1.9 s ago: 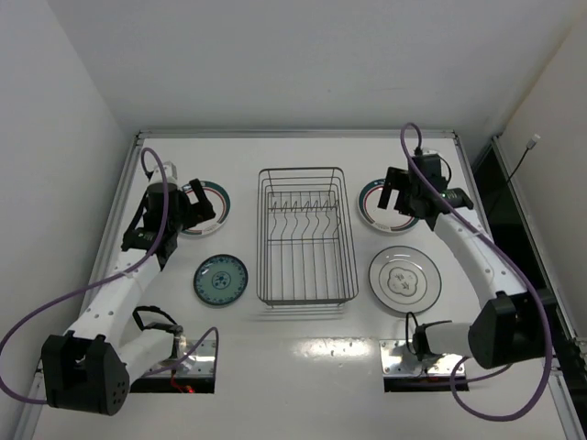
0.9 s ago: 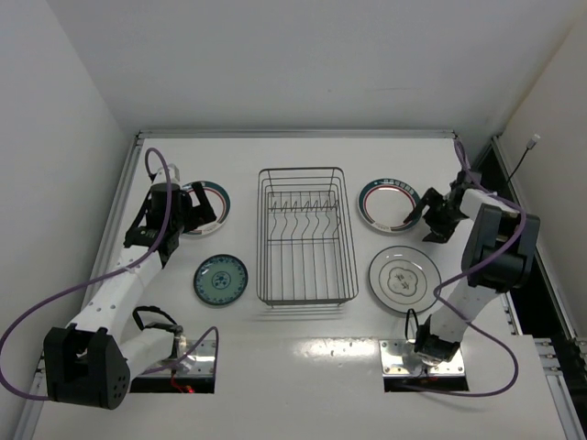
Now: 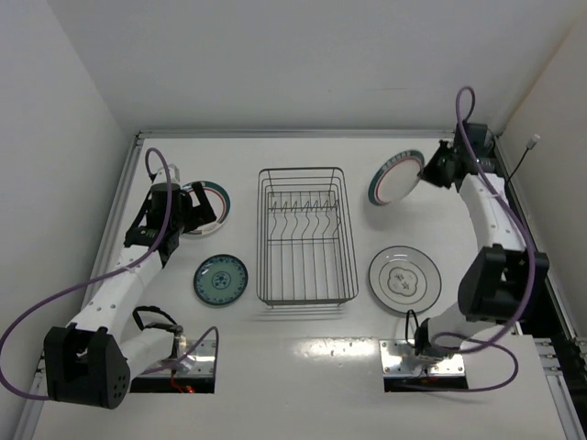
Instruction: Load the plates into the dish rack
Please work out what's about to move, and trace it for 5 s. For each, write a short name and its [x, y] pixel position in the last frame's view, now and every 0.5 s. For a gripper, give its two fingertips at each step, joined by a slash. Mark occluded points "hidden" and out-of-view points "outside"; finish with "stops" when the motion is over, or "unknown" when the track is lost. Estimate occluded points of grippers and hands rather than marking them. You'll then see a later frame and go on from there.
white plate with green and red rim: [396, 178] [375, 168] [357, 190] [340, 208] [333, 209] stops
white plate with thin dark pattern: [405, 280] [405, 280] [405, 280] [405, 280] [405, 280] [405, 280] [408, 278] [408, 279] [403, 267] [392, 245] [389, 239]
robot's right gripper: [421, 175]/[421, 175] [399, 159]/[399, 159] [380, 178]/[380, 178] [347, 187]/[347, 187] [377, 192]/[388, 193] [419, 258]/[444, 272] [411, 269]/[432, 286] [399, 261]/[409, 274] [391, 248]/[391, 248] [374, 221]/[374, 221] [412, 210]/[419, 218]

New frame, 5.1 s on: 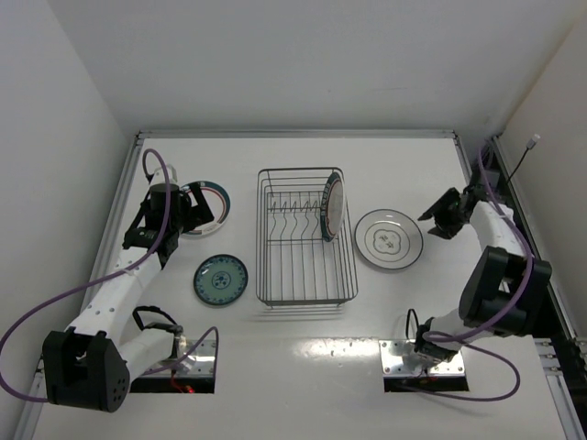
white plate with thin dark pattern: [389, 239] [389, 239] [385, 234] [392, 170] [358, 141] [324, 155] [324, 171] [324, 188] [319, 206] [312, 206] [312, 207]
robot's left gripper: [178, 219]/[208, 209] [177, 218]/[207, 207] [177, 218]/[207, 207] [178, 218]/[208, 207] [178, 218]/[208, 208] [178, 219]/[208, 208] [180, 219]/[210, 208] [179, 218]/[209, 208] [177, 219]/[207, 208] [165, 232]/[195, 217] [167, 250]/[190, 231]
robot's right gripper: [420, 220]/[427, 228] [413, 247]/[422, 259] [406, 253]/[406, 253] [432, 180]/[432, 180] [388, 148]/[388, 148] [343, 149]/[343, 149] [342, 157]/[342, 157] [333, 175]/[333, 175] [315, 205]/[318, 204] [301, 183]/[311, 180] [292, 198]/[295, 197]

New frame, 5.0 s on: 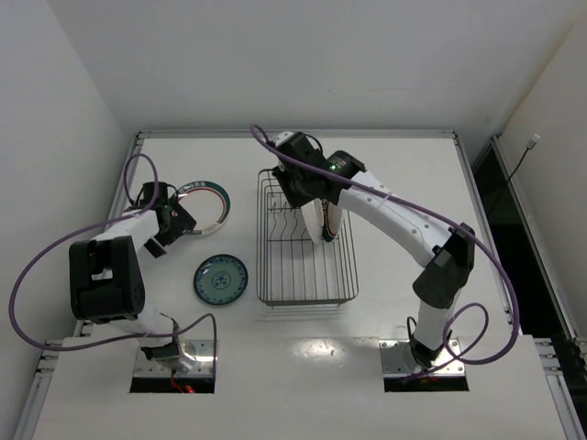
white plate with green and red rim: [200, 208] [200, 208] [212, 202] [209, 202] [197, 174] [197, 168] [212, 163] [232, 157] [254, 154] [281, 168] [313, 161]
robot's left gripper: [167, 250]/[190, 231] [183, 239]/[197, 220] [195, 223]/[196, 222] [190, 213]/[190, 213] [175, 186]/[175, 186] [173, 181]/[173, 181] [180, 174]/[180, 174] [196, 165]/[196, 165] [219, 168]/[219, 168] [238, 185]/[249, 171] [171, 200]/[199, 179]
robot's right gripper: [292, 199]/[295, 197] [288, 212]/[289, 212] [314, 202]/[314, 202] [311, 195]/[311, 195] [284, 203]/[284, 203] [308, 200]/[308, 200] [326, 179]/[327, 179] [284, 190]/[305, 187] [283, 172]/[294, 175] [294, 172]/[295, 173] [333, 155]/[335, 155]

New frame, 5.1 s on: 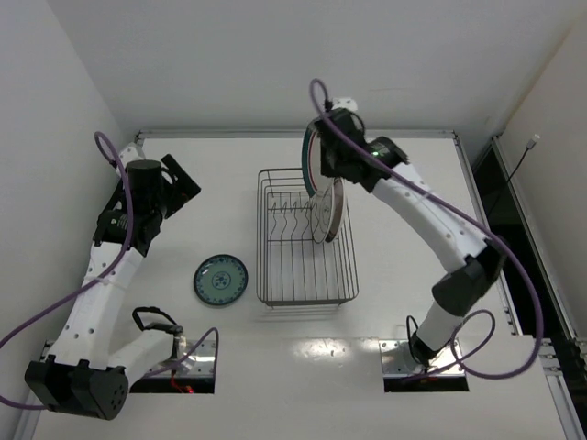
white plate with green and red rim: [316, 160] [318, 184] [315, 189] [311, 190] [310, 206] [309, 211] stops
small teal patterned plate: [220, 280] [220, 280] [220, 280] [220, 280] [220, 280] [220, 280] [220, 280] [224, 275] [233, 258] [218, 199] [229, 184]
robot's left gripper: [166, 204]/[194, 183] [155, 231]/[184, 209] [154, 251]/[181, 227] [151, 254]/[179, 230] [153, 255]/[181, 231] [178, 267]/[205, 247] [195, 294]/[216, 269] [211, 305]/[224, 281] [225, 274]/[225, 274] [206, 218]/[206, 218] [216, 206]/[216, 206]
robot's right gripper: [329, 163]/[332, 163] [328, 186]/[330, 185] [321, 191]/[323, 190] [316, 189]/[318, 188] [312, 210]/[314, 209] [297, 205]/[315, 202] [302, 166]/[328, 163] [311, 172]/[336, 169] [320, 171]/[345, 168] [299, 192]/[323, 189] [272, 189]/[285, 192]

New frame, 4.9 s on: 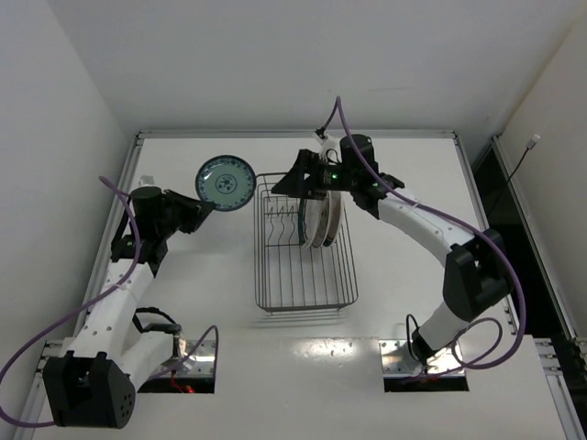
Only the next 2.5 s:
small teal patterned plate: [226, 183] [255, 193] [279, 184] [295, 201] [304, 211] [296, 220]
robot's left gripper: [214, 203]/[214, 203] [242, 212]/[242, 212] [229, 218]/[247, 196] [201, 223]/[227, 203] [194, 228]/[220, 208] [191, 230]/[218, 211]
robot's right gripper: [274, 190]/[288, 194] [268, 196]/[276, 200] [290, 190]/[291, 190] [308, 188]/[309, 188] [309, 207]/[310, 206] [298, 218]/[305, 217]

